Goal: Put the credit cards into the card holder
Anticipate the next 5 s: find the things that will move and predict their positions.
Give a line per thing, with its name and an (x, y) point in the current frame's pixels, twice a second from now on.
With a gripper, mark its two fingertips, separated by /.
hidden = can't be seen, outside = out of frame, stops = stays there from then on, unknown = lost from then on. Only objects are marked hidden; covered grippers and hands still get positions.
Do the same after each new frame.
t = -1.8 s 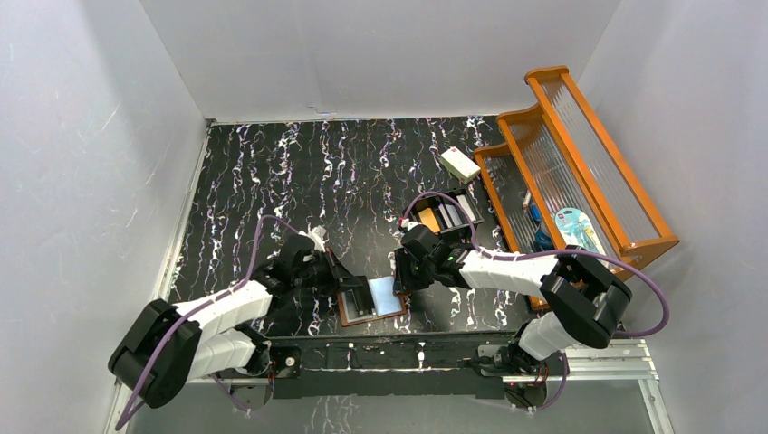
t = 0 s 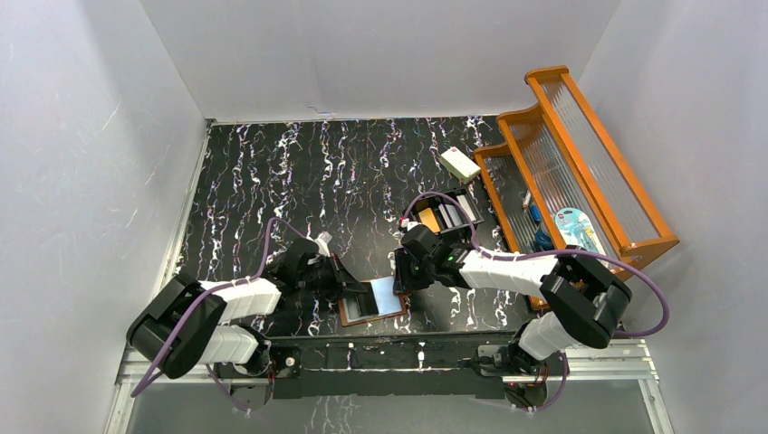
black credit card: (366, 299) (367, 300) (367, 300) (367, 299) (368, 299) (366, 298) (363, 298) (357, 298) (349, 298) stops
robot's left gripper: (365, 289)/(366, 288) (368, 293)/(369, 292) (364, 288)/(365, 288) (366, 287)/(367, 286) (368, 288)/(368, 287) (369, 289)/(370, 288) (369, 288)/(374, 285) (355, 281)/(370, 275) (346, 282)/(363, 276) (348, 280)/(359, 276) (349, 282)/(350, 282)

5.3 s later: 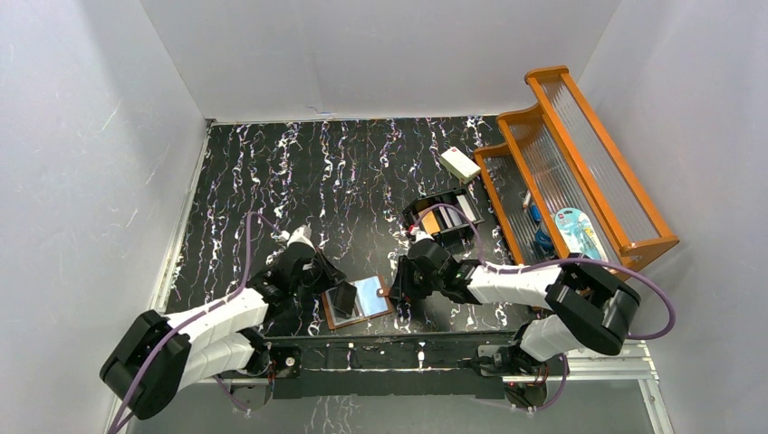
black credit card: (343, 299) (343, 287) (345, 281) (353, 272) (358, 271) (361, 272) (354, 282) (346, 296) (347, 299) (348, 291) (350, 291)
robot's left gripper: (343, 274)/(344, 274) (340, 262)/(341, 261) (346, 251)/(346, 250) (348, 263)/(354, 257) (357, 267)/(359, 266) (357, 268)/(358, 268) (350, 278)/(351, 277) (344, 295)/(345, 295) (343, 298)/(343, 297) (346, 284)/(347, 283) (349, 286)/(349, 285)
robot's right gripper: (390, 293)/(396, 293) (372, 278)/(381, 279) (353, 274)/(359, 277) (360, 267)/(360, 267) (364, 267)/(364, 267) (369, 266)/(369, 266) (384, 272)/(392, 272) (378, 284)/(392, 280) (382, 285)/(394, 281) stops

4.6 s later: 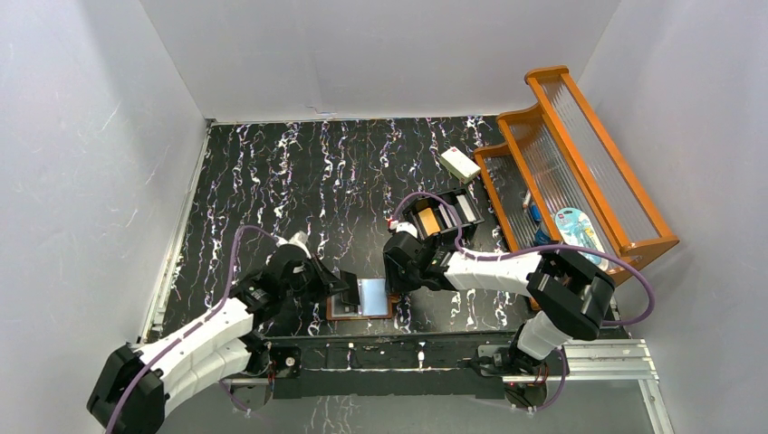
black credit card: (348, 289) (350, 291) (353, 292) (354, 290) (356, 292) (355, 295) (355, 297) (356, 296) stops
robot's left gripper: (346, 285)/(347, 284) (348, 285)/(349, 285) (350, 290)/(351, 289) (351, 286)/(352, 285) (353, 290)/(354, 289) (352, 292)/(352, 292) (351, 294)/(351, 294) (355, 294)/(355, 294) stops

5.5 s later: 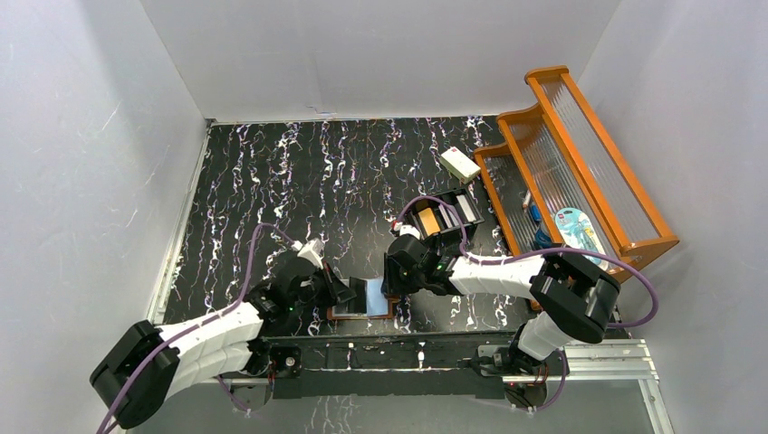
black credit card: (356, 295) (358, 296) (356, 297) (351, 299) (350, 298) (354, 297) (356, 297) (366, 295) (372, 293) (374, 293) (378, 295)
robot's left gripper: (353, 292)/(354, 292) (356, 291)/(357, 291) (360, 294)/(361, 293) (351, 297)/(360, 291) (354, 294)/(365, 288) (361, 292)/(374, 285) (364, 290)/(379, 282) (362, 285)/(375, 280) (358, 281)/(372, 277) (366, 288)/(380, 283) (363, 281)/(378, 275)

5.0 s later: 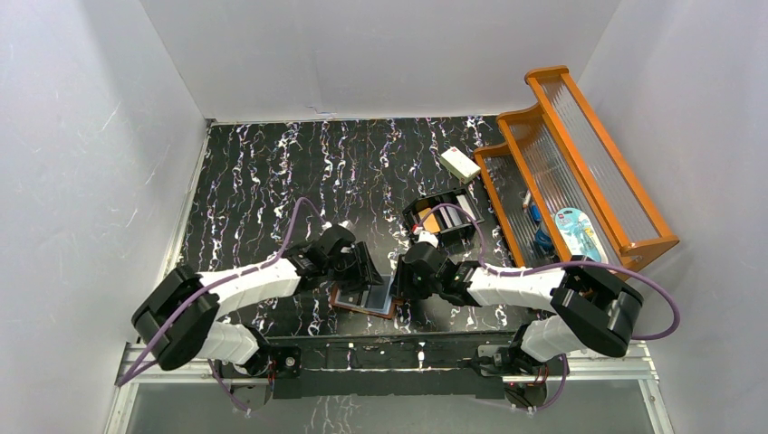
brown leather card holder: (365, 294) (365, 294) (366, 293) (371, 291) (377, 288) (380, 289) (381, 290) (383, 292) (383, 293) (381, 291) (377, 290)
robot's left gripper: (368, 286)/(382, 281) (330, 276)/(348, 268) (334, 289)/(352, 279) (347, 286)/(360, 274) (361, 272)/(369, 261) (371, 285)/(377, 279) (375, 282)/(380, 280) (376, 284)/(383, 282) (371, 283)/(378, 281) (363, 286)/(371, 284) (368, 280)/(376, 278)
robot's right gripper: (390, 290)/(400, 291) (392, 292)/(403, 293) (399, 294)/(400, 294) (400, 292)/(400, 292) (396, 290)/(396, 290) (397, 286)/(398, 286) (401, 284)/(406, 284) (401, 292)/(413, 292) (404, 292)/(411, 292) (406, 294)/(417, 292) (388, 292)/(402, 288)

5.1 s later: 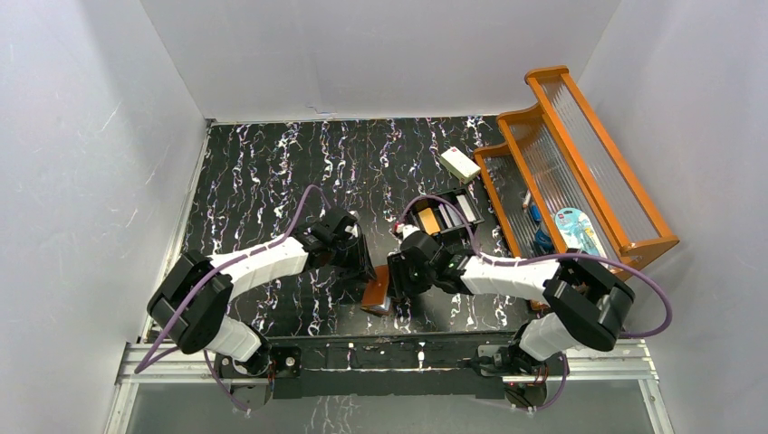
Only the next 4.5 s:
brown leather card holder: (377, 290) (385, 291) (394, 291) (398, 292) (400, 295) (401, 295) (401, 295) (398, 296) (394, 293) (389, 293)
robot's left gripper: (368, 280)/(376, 278) (373, 278)/(380, 276) (374, 282)/(381, 281) (396, 272)/(401, 270) (397, 281)/(402, 279) (396, 280)/(401, 279) (397, 281)/(402, 280) (397, 281)/(404, 280) (384, 279)/(395, 277) (372, 295)/(384, 293)
robot's right gripper: (388, 292)/(402, 288) (402, 291)/(412, 288) (413, 292)/(420, 291) (415, 293)/(423, 292) (422, 292)/(430, 292) (426, 292)/(435, 292) (419, 294)/(428, 296) (411, 291)/(419, 293) (410, 291)/(415, 293) (403, 289)/(407, 289)

